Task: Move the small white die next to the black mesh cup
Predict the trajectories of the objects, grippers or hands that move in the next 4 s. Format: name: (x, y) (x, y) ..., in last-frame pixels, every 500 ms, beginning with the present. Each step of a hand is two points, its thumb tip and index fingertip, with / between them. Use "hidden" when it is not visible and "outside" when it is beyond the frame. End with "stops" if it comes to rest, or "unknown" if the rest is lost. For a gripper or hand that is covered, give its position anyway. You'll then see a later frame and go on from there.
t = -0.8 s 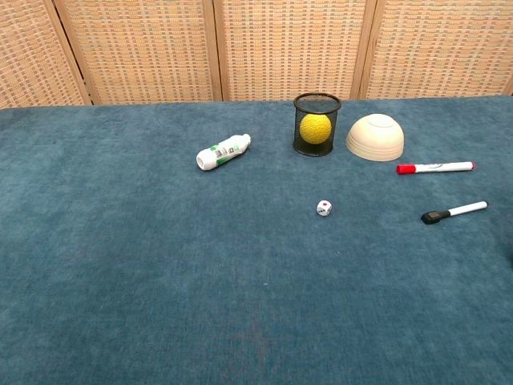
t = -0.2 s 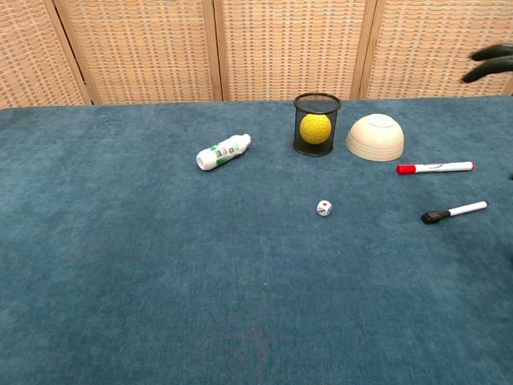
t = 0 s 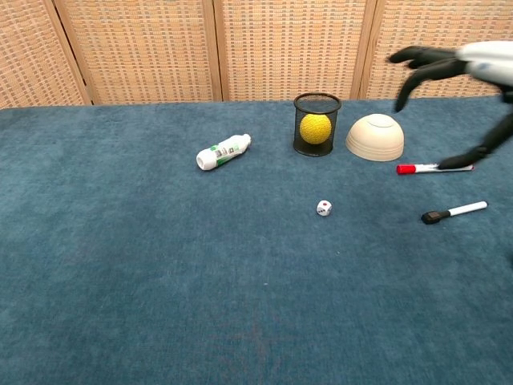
small white die: (324, 209) (324, 209) (324, 209) (324, 209) (323, 208) (324, 205) (344, 140) (348, 116) (332, 152)
five-fingered robot hand: (439, 166)/(398, 110) (370, 190)/(343, 156) (329, 207)/(311, 186) (330, 212)/(313, 193) (328, 213)/(315, 200) (326, 211)/(318, 200) (346, 149)/(337, 136) (364, 101)/(336, 65) (370, 99)/(313, 30)

